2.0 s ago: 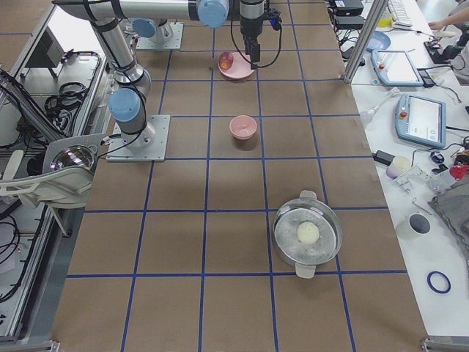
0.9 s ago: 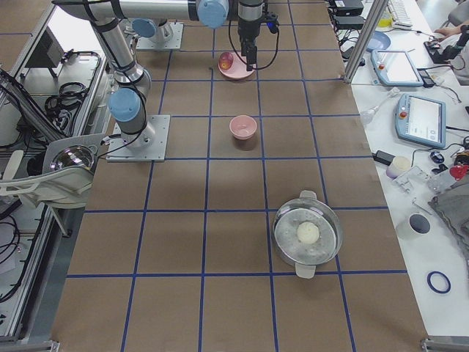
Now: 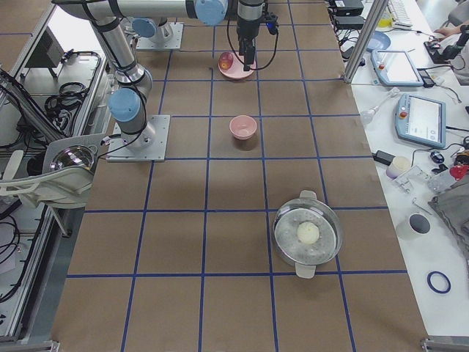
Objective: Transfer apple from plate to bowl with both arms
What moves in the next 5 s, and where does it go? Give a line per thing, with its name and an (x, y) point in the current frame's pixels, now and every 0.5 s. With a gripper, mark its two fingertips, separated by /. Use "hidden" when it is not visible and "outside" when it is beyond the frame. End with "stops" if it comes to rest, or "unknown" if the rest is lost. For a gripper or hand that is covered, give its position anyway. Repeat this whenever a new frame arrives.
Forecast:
red apple: (226, 61) (226, 61) (226, 61) (226, 61) (226, 61) hidden hidden (229, 58) (234, 53) (242, 46) (249, 39)
robot's left gripper: outside outside outside (234, 12)/(234, 23) (226, 39)/(225, 50) (227, 49)/(225, 60) (229, 54)/(227, 66) (229, 57)/(227, 66) (240, 50)/(239, 58) (249, 39)/(249, 48) (250, 35)/(251, 44)
robot's right gripper: (242, 57)/(246, 71) (240, 55)/(244, 70) (238, 56)/(242, 71) (239, 58)/(243, 72) (242, 67)/(245, 83) (250, 86)/(253, 104) (250, 109)/(252, 125) (249, 124)/(251, 140) (245, 132)/(245, 146) (244, 135)/(244, 142) (247, 129)/(246, 129)

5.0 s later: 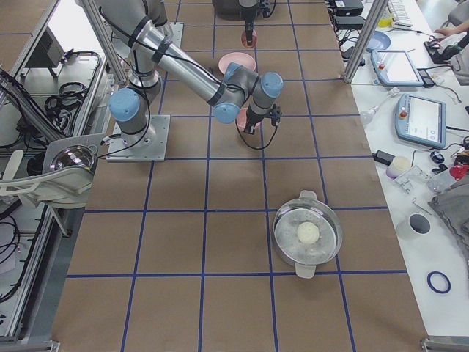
red apple: (249, 39) (249, 39) (249, 39) (248, 39) hidden hidden hidden (239, 82) (241, 85) (242, 88) (243, 90)
pink bowl: (247, 120) (245, 108) (244, 96) (242, 89) stops
robot's left gripper: (250, 35)/(251, 44) (250, 35)/(251, 44) (250, 36)/(250, 44) (249, 36)/(250, 45) (248, 38)/(250, 46) (245, 49)/(249, 57) (241, 69)/(245, 77) (239, 80)/(243, 89) (238, 85)/(242, 93) (239, 81)/(244, 92) (244, 63)/(248, 73)
robot's right gripper: (246, 130)/(246, 131) (248, 105)/(248, 106) (242, 97)/(242, 98) (241, 99)/(240, 99) (247, 92)/(246, 104) (255, 85)/(254, 99) (260, 81)/(260, 95) (267, 81)/(266, 95) (269, 79)/(267, 94) (271, 76)/(269, 91) (273, 71)/(271, 86)

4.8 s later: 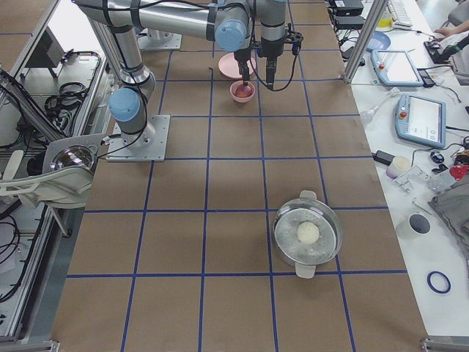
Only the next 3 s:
robot's left gripper: (243, 73)/(247, 83) (241, 43)/(243, 54) (233, 13)/(232, 23) outside/(242, 1) outside stops
robot's right gripper: (273, 74)/(271, 88) (272, 65)/(270, 80) (262, 52)/(262, 67) (257, 49)/(258, 64) stops

